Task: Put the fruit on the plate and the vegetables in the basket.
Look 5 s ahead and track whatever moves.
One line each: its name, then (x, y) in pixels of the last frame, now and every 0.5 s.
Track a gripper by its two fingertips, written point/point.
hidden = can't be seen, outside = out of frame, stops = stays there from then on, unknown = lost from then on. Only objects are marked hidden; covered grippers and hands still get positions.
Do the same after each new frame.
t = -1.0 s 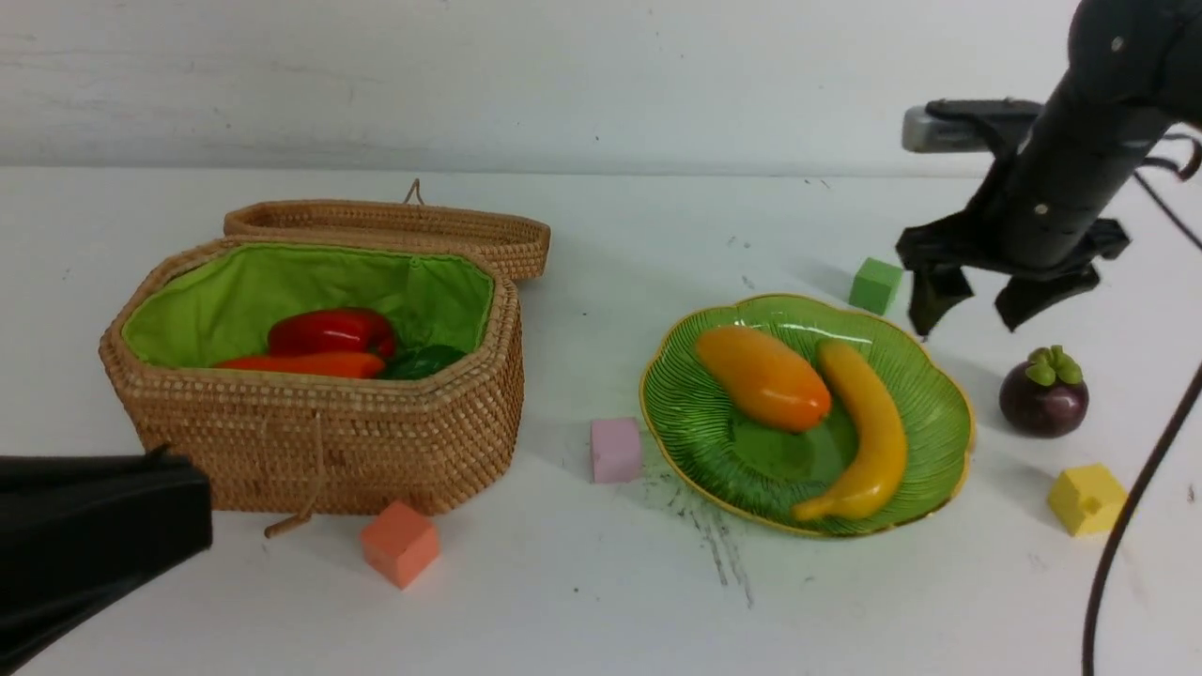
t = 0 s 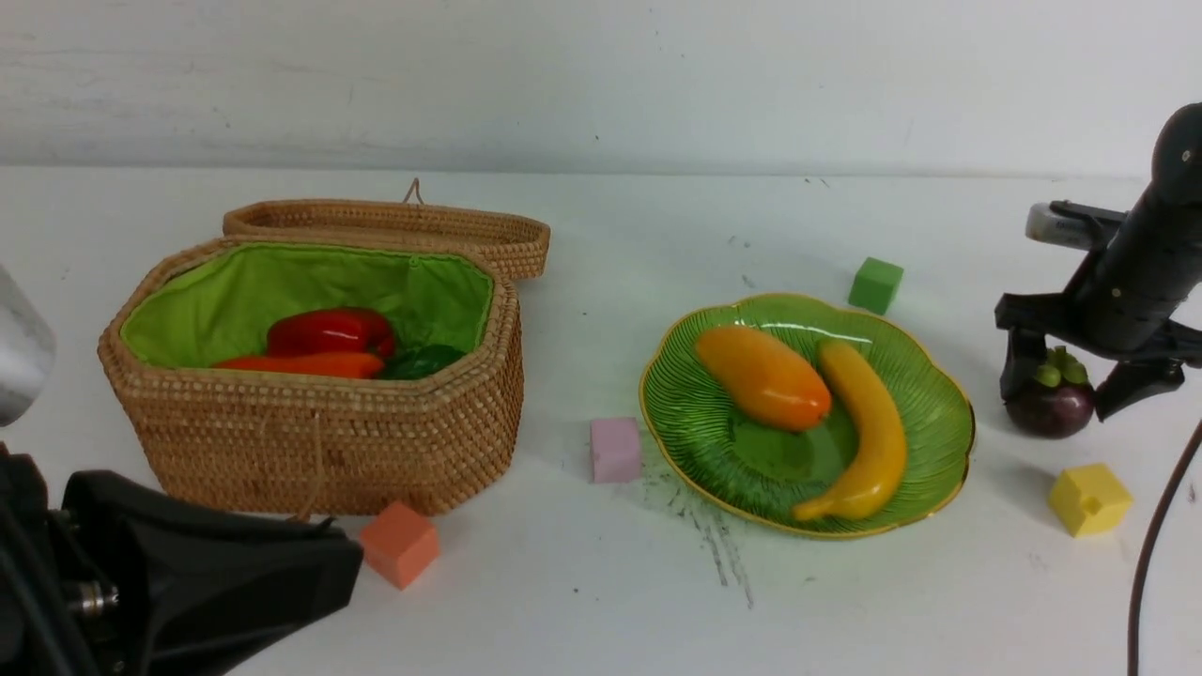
dark purple mangosteen: (1050, 398) (1050, 396) (1044, 343) (994, 324) (910, 376) (826, 428) stops
orange mango: (763, 376) (763, 376) (763, 376) (766, 371) (771, 363) stops
robot's left gripper: (340, 564)/(345, 569) (341, 565)/(346, 571) (336, 560)/(342, 567) (194, 424)/(203, 427) (175, 426)/(185, 430) (167, 403)/(178, 407) (84, 630)/(84, 630) (128, 664)/(128, 664) stops
robot's right gripper: (1005, 392)/(1093, 408) (1001, 399)/(1077, 413) (1010, 393)/(1087, 406) (813, 314)/(893, 309) (707, 415)/(791, 398) (774, 312)/(835, 301) (1150, 535)/(1151, 535) outside outside outside outside

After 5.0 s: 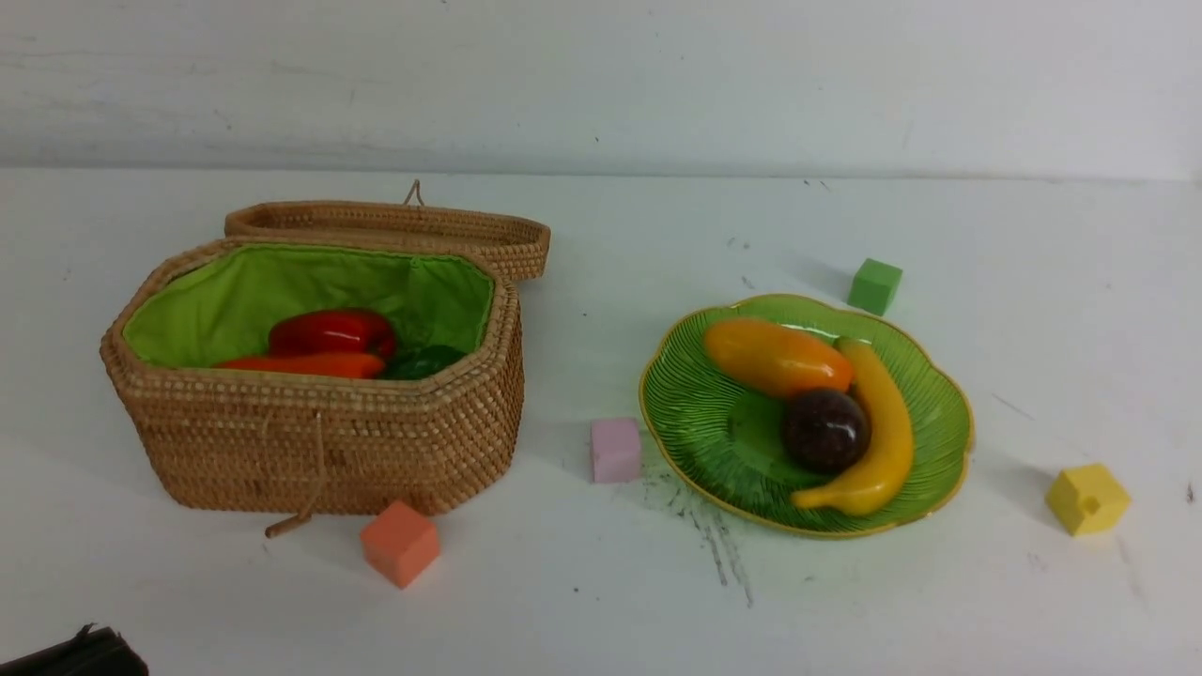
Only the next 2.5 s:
robot's left gripper: (127, 662)/(130, 666) (117, 627)/(117, 628) outside stops

